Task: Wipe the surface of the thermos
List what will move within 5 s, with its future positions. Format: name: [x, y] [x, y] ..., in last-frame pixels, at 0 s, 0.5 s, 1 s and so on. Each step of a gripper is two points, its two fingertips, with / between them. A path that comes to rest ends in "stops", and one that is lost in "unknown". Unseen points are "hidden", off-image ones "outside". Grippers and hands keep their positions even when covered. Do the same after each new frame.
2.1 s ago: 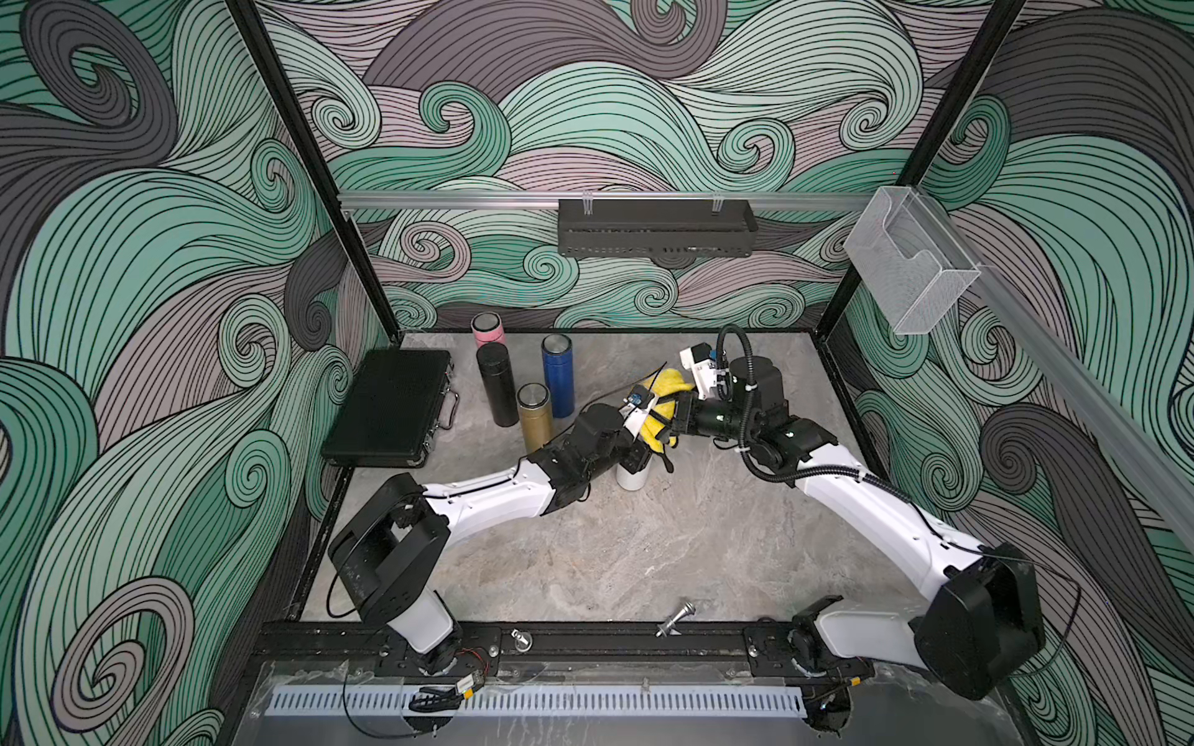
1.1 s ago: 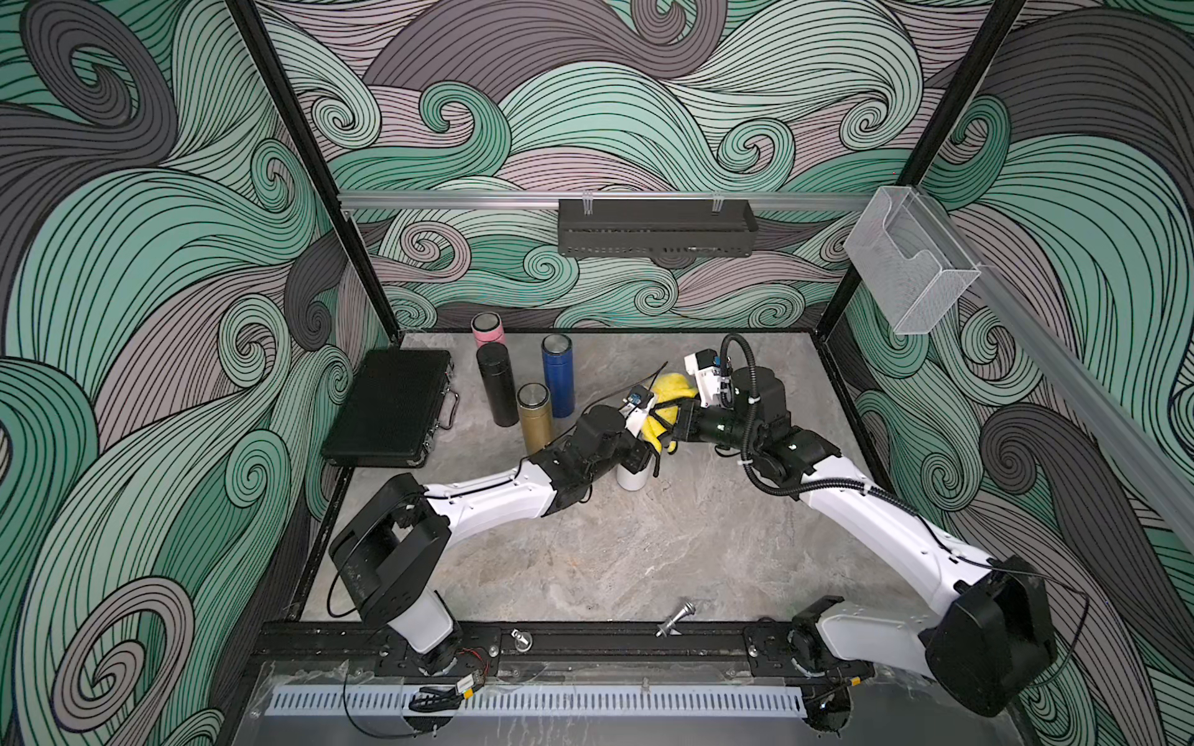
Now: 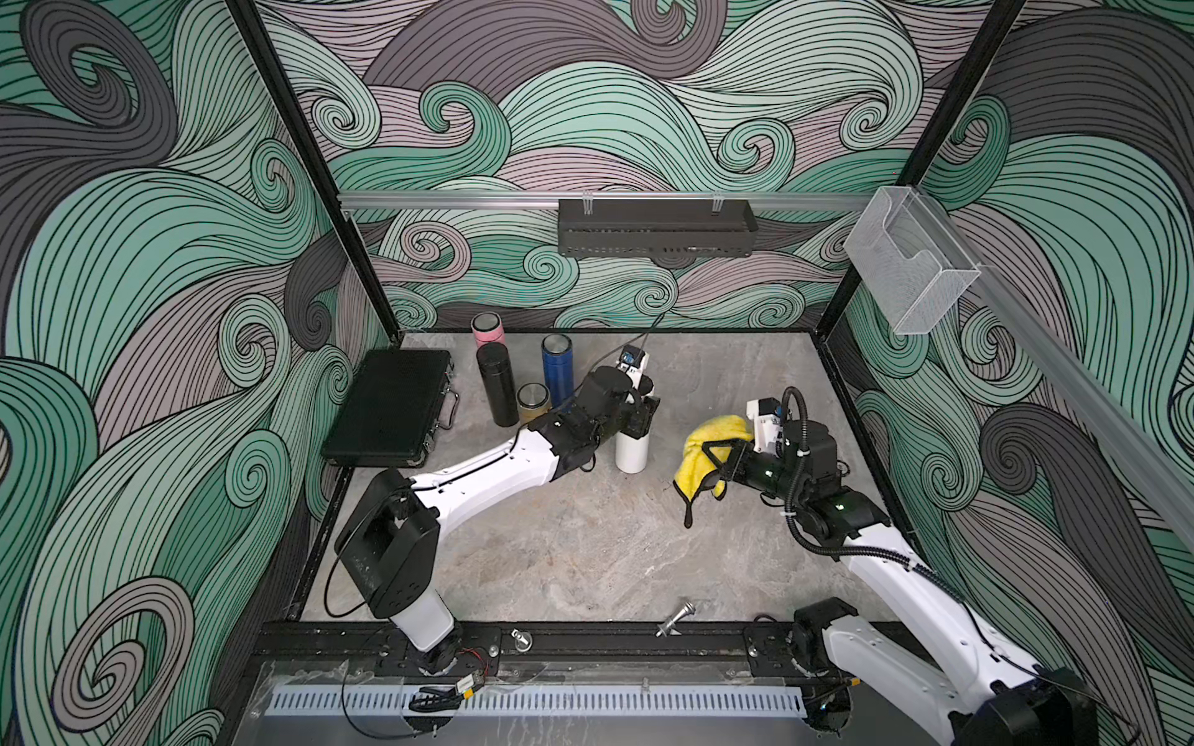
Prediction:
white thermos: [634, 431] [631, 367] [625, 378] [620, 388] [624, 387] [630, 384] [635, 383] stops
yellow cloth: [709, 457] [700, 442] [686, 436] [672, 430] [669, 446] [672, 447] [672, 453] [672, 459] [668, 459] [682, 457] [682, 451]
robot's left gripper: [627, 388]/[655, 399] [595, 328]/[623, 322] [594, 342]/[620, 332] [591, 350]/[617, 341] [592, 346]/[618, 336] [597, 345]/[622, 335] [604, 345]/[628, 334] stops
robot's right gripper: [704, 446]/[707, 448] [695, 428]/[696, 430] [666, 393]/[667, 396] [655, 420]/[656, 423] [660, 437]/[662, 440] [665, 433]/[666, 435] [660, 441]/[662, 443] [668, 440]/[670, 441] [657, 444]/[660, 446] [672, 438]/[675, 439] [671, 449]/[674, 450]

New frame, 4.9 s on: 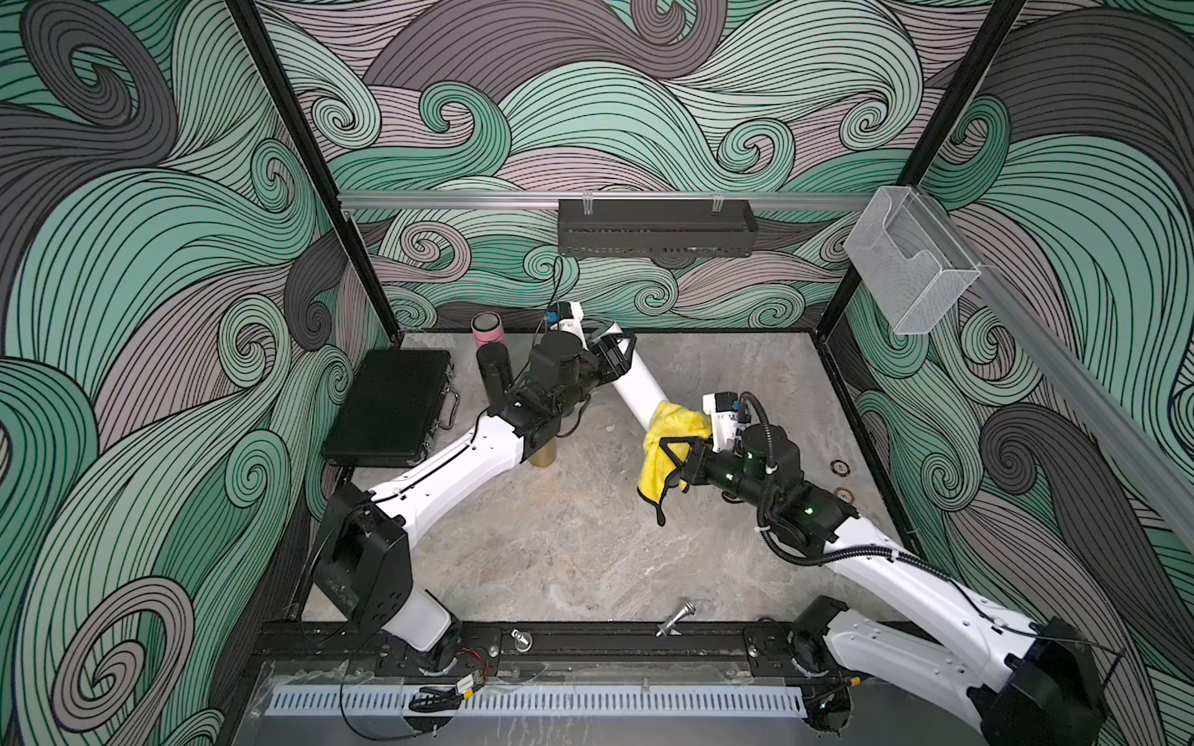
yellow cloth: [672, 449] [722, 455] stops
robot's left gripper: [610, 348]/[634, 338] [615, 348]/[641, 344] [634, 365]/[662, 373] [633, 355]/[660, 363] [629, 357]/[656, 365] [622, 364]/[659, 374] [618, 362]/[661, 376] [612, 388]/[654, 406] [603, 385]/[647, 403] [580, 410]/[628, 438] [548, 420]/[597, 444]
robot's right gripper: [662, 442]/[665, 442] [723, 444]/[727, 446] [711, 442]/[731, 451] [702, 421]/[740, 437] [697, 399]/[732, 412] [671, 380]/[708, 390] [660, 370]/[697, 377] [646, 364]/[682, 370] [631, 363]/[666, 368] [608, 372]/[647, 369] [608, 382]/[647, 374]

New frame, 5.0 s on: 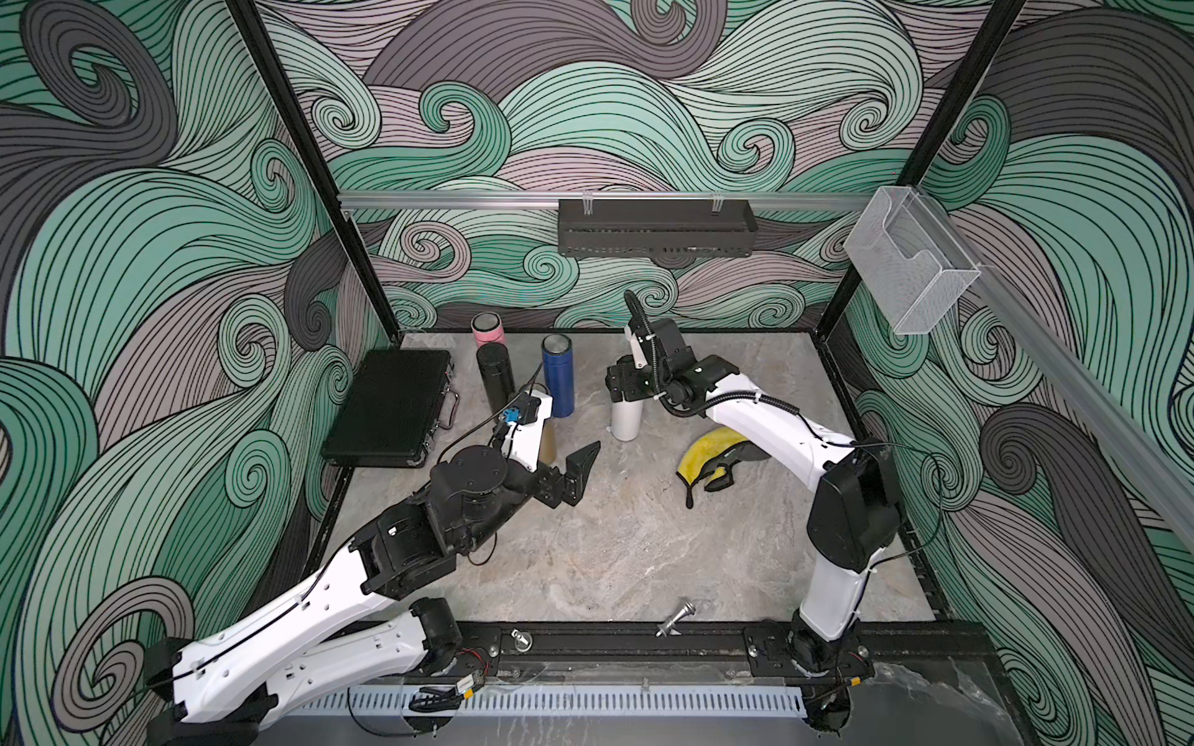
robot's left gripper: [549, 420]/[598, 444] [544, 422]/[594, 443] [541, 423]/[592, 443] [543, 424]/[593, 444] [504, 414]/[562, 424] [381, 440]/[430, 407] [392, 451]/[438, 426] [408, 446]/[454, 431] [423, 444]/[467, 433] stops
robot's right gripper: [607, 381]/[647, 374] [617, 381]/[644, 375] [624, 381]/[652, 374] [621, 381]/[662, 372] [634, 370]/[682, 361] [691, 400]/[740, 399] [698, 411]/[747, 411] [696, 415]/[744, 415] [696, 417]/[744, 417] [723, 415]/[773, 414] [750, 434]/[797, 439]

